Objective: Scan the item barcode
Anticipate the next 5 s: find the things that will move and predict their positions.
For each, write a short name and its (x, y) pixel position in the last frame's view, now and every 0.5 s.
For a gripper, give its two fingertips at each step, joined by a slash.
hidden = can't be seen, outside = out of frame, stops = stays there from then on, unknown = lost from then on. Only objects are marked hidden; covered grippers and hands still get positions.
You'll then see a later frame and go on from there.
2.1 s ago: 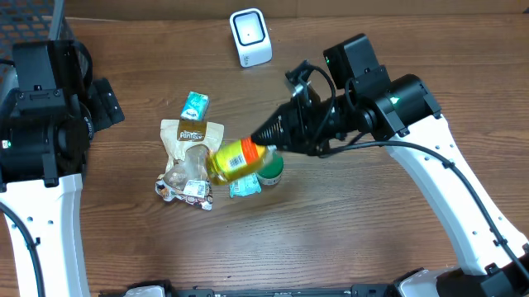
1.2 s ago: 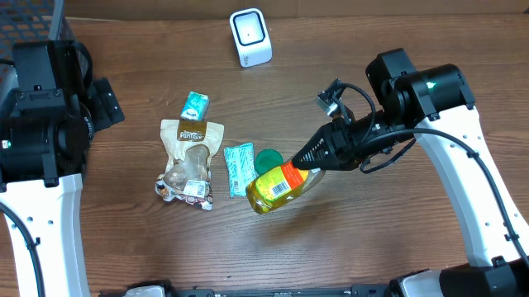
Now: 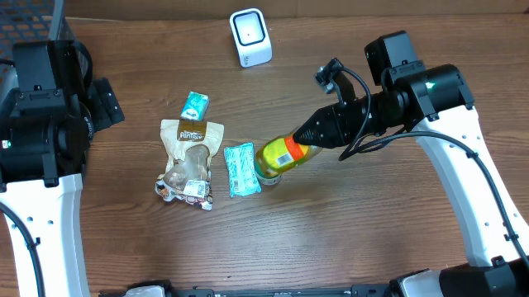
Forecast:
yellow bottle with silver cap: (287, 153) (303, 108) (291, 60) (275, 14) (265, 12) hidden hidden hidden (246, 12) (255, 11) (267, 10)
robot's right gripper: (298, 138)/(306, 134) (311, 100)/(321, 95) (309, 37)/(321, 31) (283, 11)/(294, 5) (268, 15)/(278, 7) (256, 10)/outside (257, 11)/(261, 0) (248, 22)/(252, 12) (247, 27)/(251, 16) (248, 26)/(252, 16) (255, 5)/outside

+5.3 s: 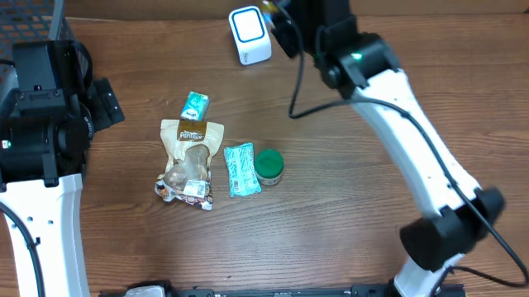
yellow bottle with silver cap: (274, 10) (341, 89) (373, 124) (381, 129) (389, 134) stops
robot's right gripper: (284, 24)/(296, 15) (345, 103)/(357, 101) (397, 111)/(409, 113) (390, 117)/(410, 121) (390, 114)/(417, 119) (359, 90)/(386, 97) (269, 134)/(310, 131) (257, 145)/(298, 140) (255, 139)/(295, 135) (249, 139)/(289, 136) (258, 149)/(297, 154)

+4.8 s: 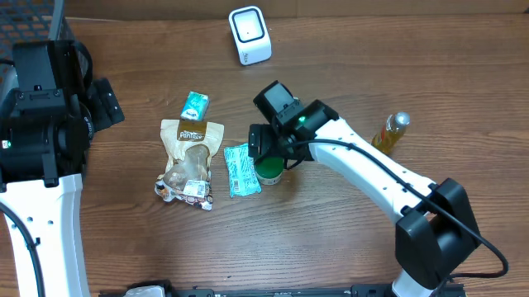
small jar with green lid: (269, 167) (269, 167) (269, 167) (272, 167) (286, 167) (287, 167) (288, 168) (289, 169) stops
robot's right gripper: (256, 147)/(295, 150) (254, 149)/(292, 154) (251, 156)/(290, 161) (260, 162)/(299, 166) (277, 159)/(316, 165) (275, 155)/(310, 160) (279, 158)/(305, 162) (280, 160)/(306, 164) (280, 161)/(306, 164) (282, 165)/(306, 169) (275, 170)/(311, 175)

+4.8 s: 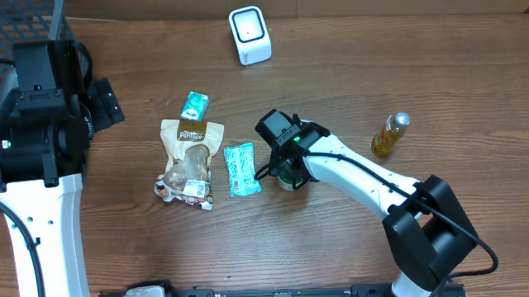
robot's right gripper: (281, 168)/(308, 172) (275, 166)/(310, 171) (276, 167)/(310, 172) (277, 171)/(310, 175) (276, 175)/(311, 180) (277, 174)/(308, 179) (280, 175)/(305, 178) (280, 174)/(306, 178) (281, 173)/(304, 174) (264, 125)/(292, 120) (260, 97)/(289, 90)

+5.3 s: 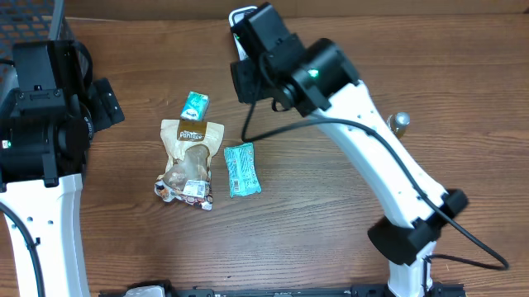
small jar with green lid: hidden hidden hidden (253, 12) hidden (249, 10) (246, 8) (246, 11) (251, 12) hidden (318, 126)
robot's right gripper: (242, 78)/(270, 71) (246, 36)/(274, 32) (253, 17)/(279, 15) (241, 11)/(265, 8) (240, 7)/(263, 5) (244, 7)/(265, 6) (241, 15)/(262, 14) (241, 15)/(262, 14) (250, 20)/(272, 19) (296, 74)/(322, 71) (309, 131)/(332, 128)

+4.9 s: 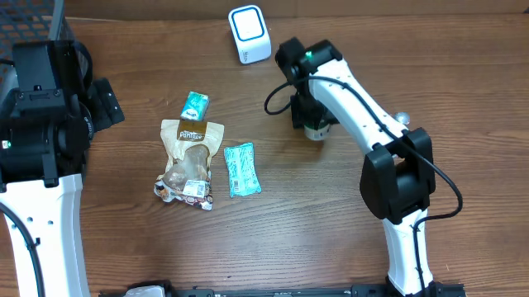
small jar with green lid: (317, 124) (319, 135) (320, 137) (320, 137) (330, 136) (351, 133) (355, 133) (359, 134) hidden hidden (364, 134)
robot's right gripper: (308, 125)/(331, 122) (305, 141)/(342, 136) (299, 114)/(339, 110) (293, 125)/(293, 125) (304, 141)/(305, 141) (337, 125)/(339, 125) (339, 125)/(342, 125) (344, 127)/(348, 127) (332, 127)/(338, 128) (297, 139)/(306, 140) (261, 158)/(274, 157)

